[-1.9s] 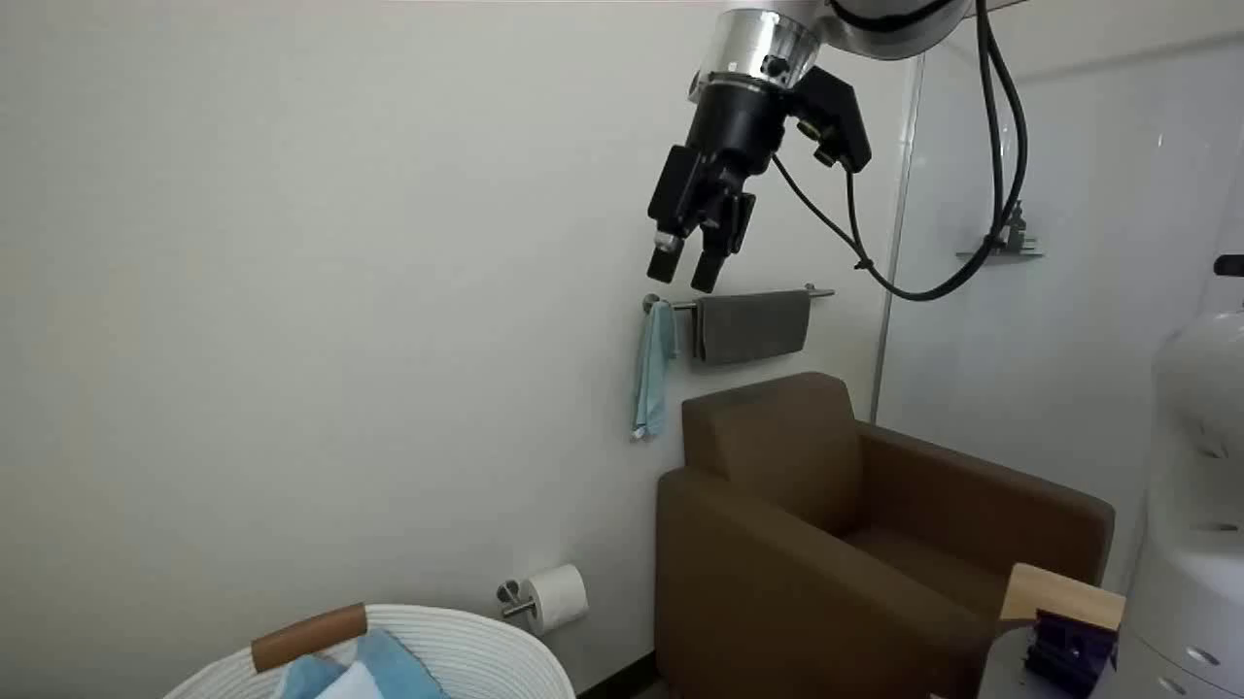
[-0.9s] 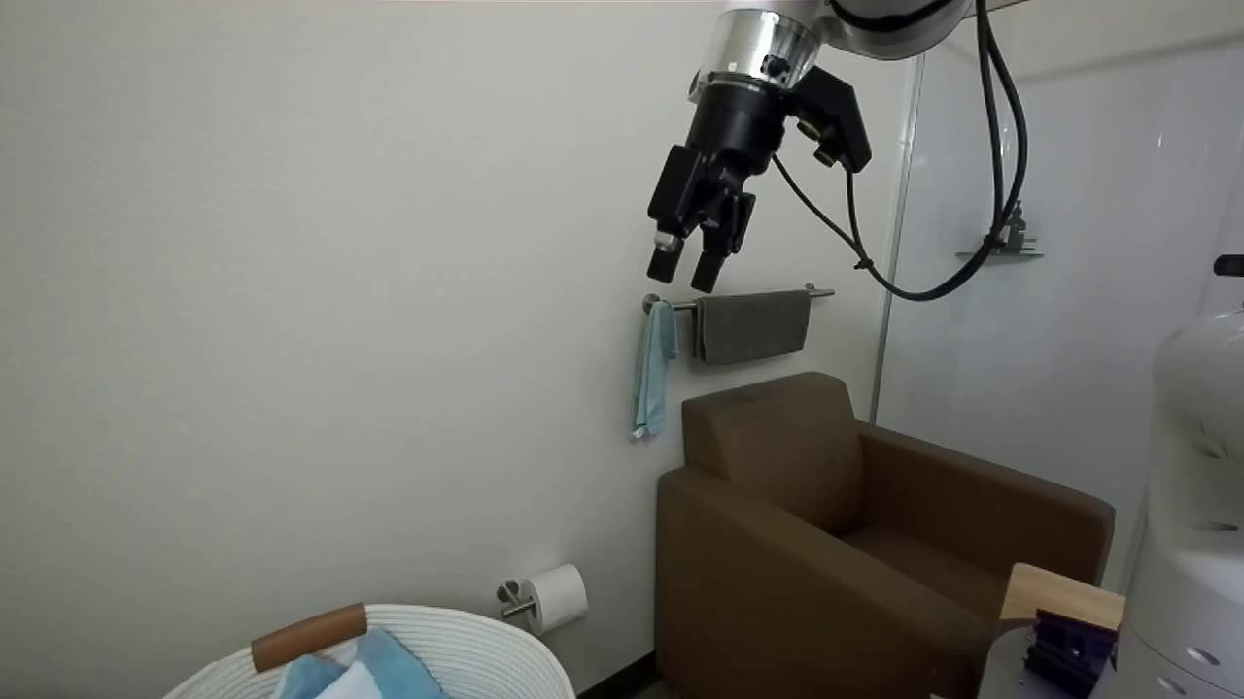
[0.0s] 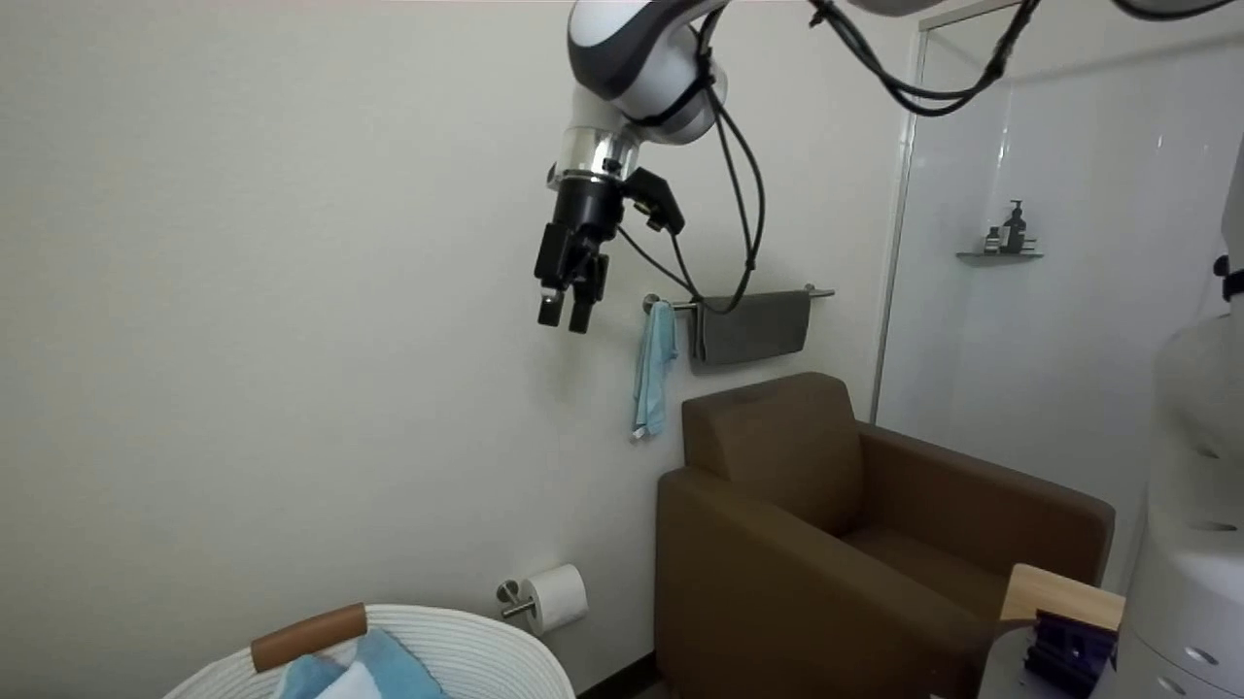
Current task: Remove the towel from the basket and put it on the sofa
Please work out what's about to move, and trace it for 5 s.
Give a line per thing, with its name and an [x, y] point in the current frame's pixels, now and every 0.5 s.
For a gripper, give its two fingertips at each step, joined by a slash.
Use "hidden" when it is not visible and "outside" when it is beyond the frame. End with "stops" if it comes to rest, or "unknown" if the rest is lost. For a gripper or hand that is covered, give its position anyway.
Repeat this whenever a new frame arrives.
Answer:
gripper: [578, 333]/[549, 327] [465, 397]/[441, 395] [447, 400]/[425, 397] [337, 467]/[320, 498] [326, 632]/outside [328, 685]/outside outside outside [268, 660]/outside [255, 697]/outside outside

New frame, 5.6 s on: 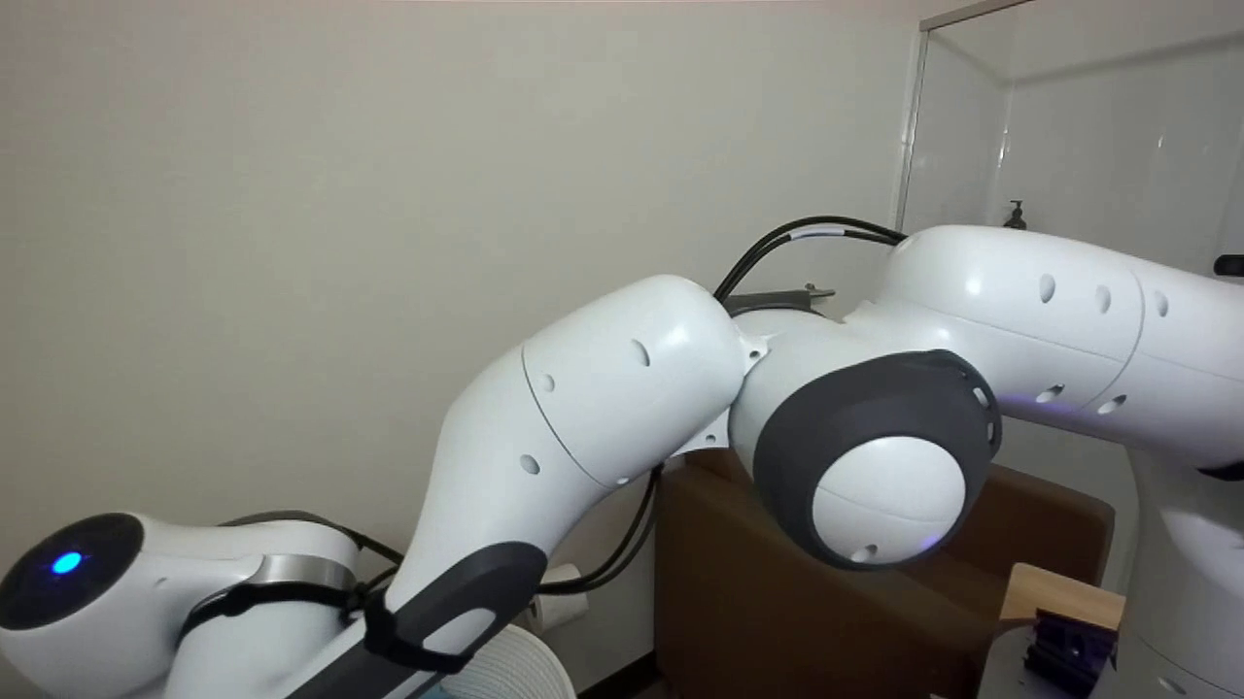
blue and white striped towel: [362, 685] [362, 685] [362, 685] [362, 685] [362, 685] [362, 685] [358, 683] [343, 675] [321, 665] [299, 654] [297, 579]
gripper: [252, 692]/outside [255, 670]/outside outside outside outside outside outside [268, 656]/[267, 667] [251, 615]/[250, 625] [271, 583]/[270, 592] [287, 423]/[286, 432]

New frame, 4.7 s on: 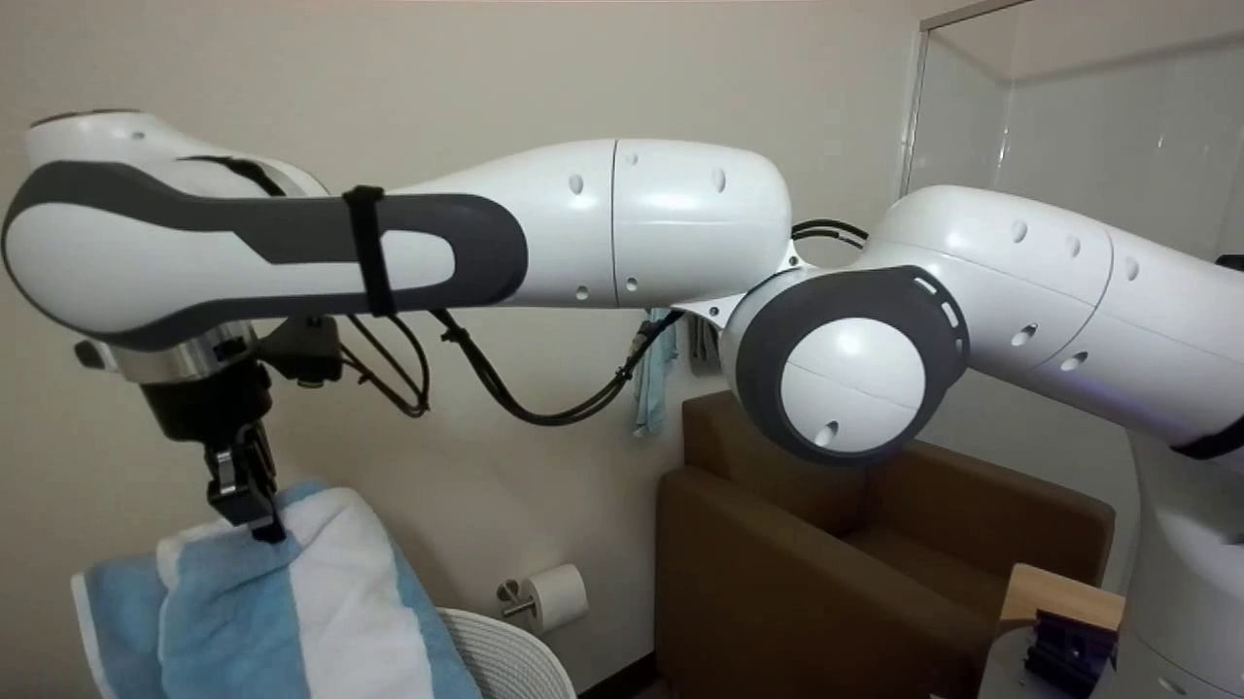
blue and white striped towel: [292, 650] [316, 545] [394, 433] [483, 343] [525, 335] [567, 327] [635, 310] [705, 293] [776, 276] [821, 277] [827, 293]
gripper: [278, 531]/[277, 540] [297, 377]/[296, 385] [369, 255]/[366, 263] [495, 172]/[492, 179] [569, 152]/[566, 158] [560, 161]/[557, 168] [585, 164]/[581, 171] [688, 135]/[683, 141] [781, 103]/[774, 110] [819, 111]/[812, 118] [814, 114]/[807, 121]

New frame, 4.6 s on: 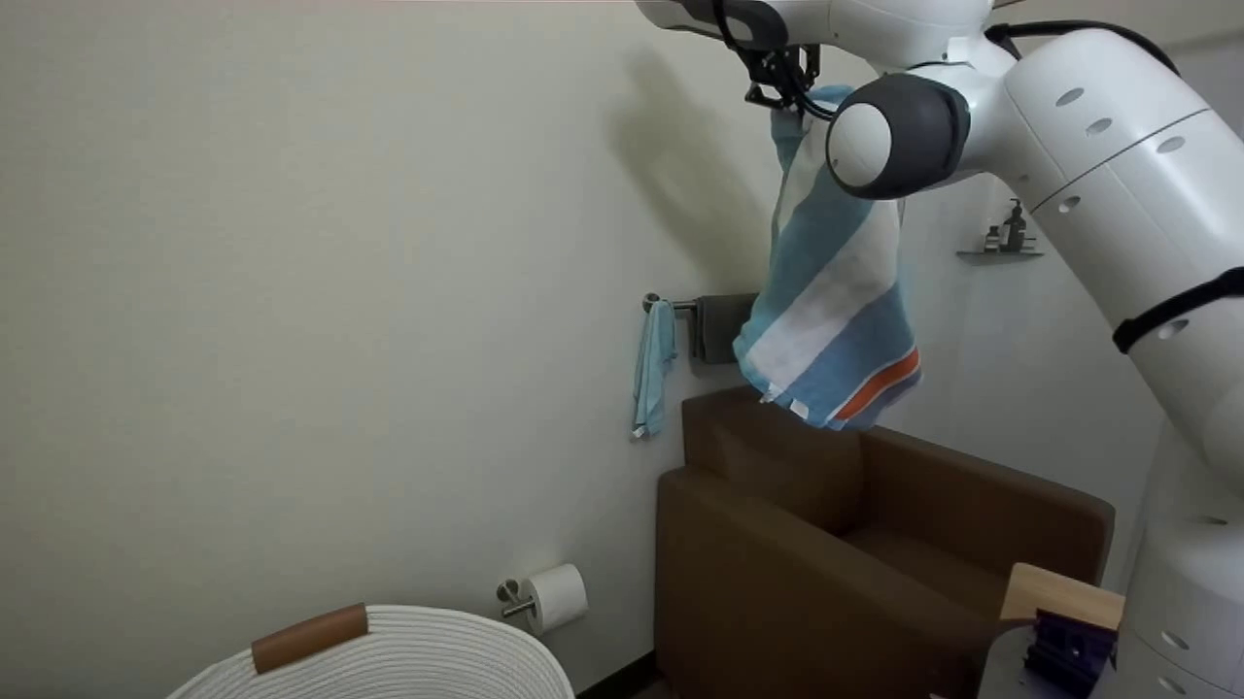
blue and white striped towel: [830, 278] [827, 296] [823, 315] [868, 342] [858, 358] [856, 379] [883, 422] [906, 478] [905, 486] [902, 491] [892, 493]
gripper: [818, 111]/[811, 118] [811, 120]/[804, 126] [827, 151]/[820, 156] [879, 189]/[872, 192] [876, 204]/[869, 207] [869, 241]/[862, 243] [914, 301]/[907, 302] [930, 354]/[923, 355] [929, 369]/[922, 370] [915, 371]/[908, 372] [903, 374]/[897, 375]

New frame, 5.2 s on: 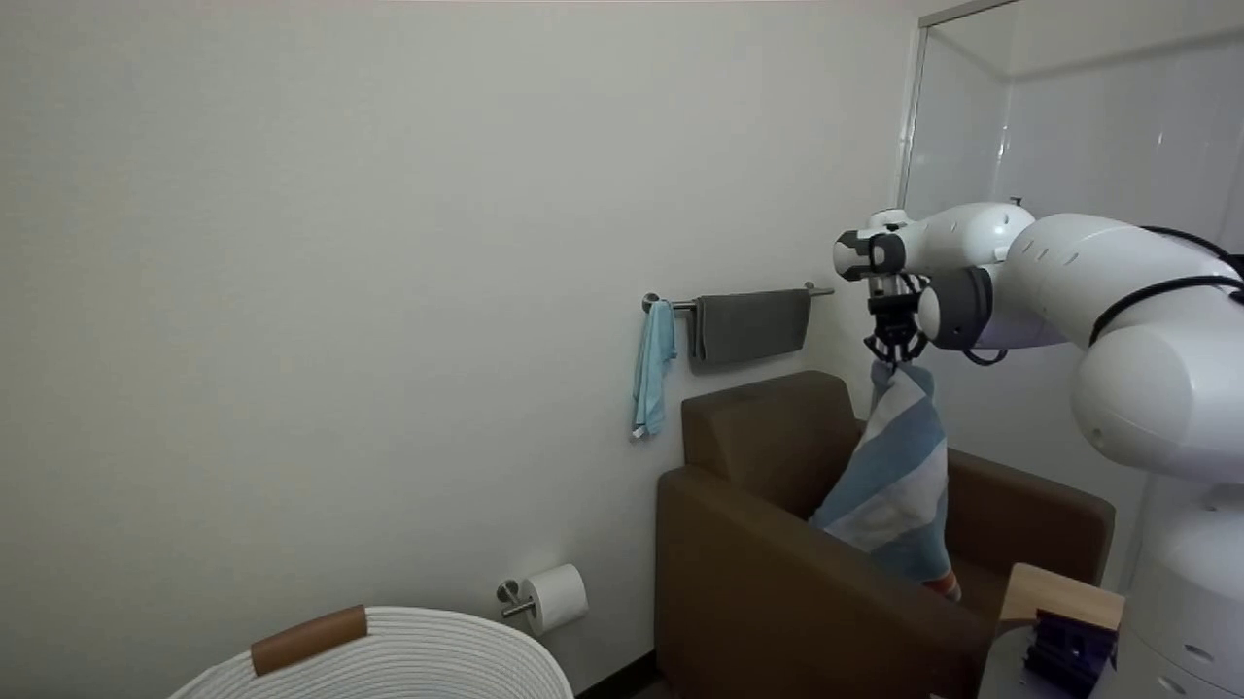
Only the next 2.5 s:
blue and white striped towel: [890, 495] [899, 510] [933, 555] stops
gripper: [905, 377]/[898, 378] [915, 382]/[904, 384] [934, 374]/[900, 379] [950, 368]/[904, 377] stops

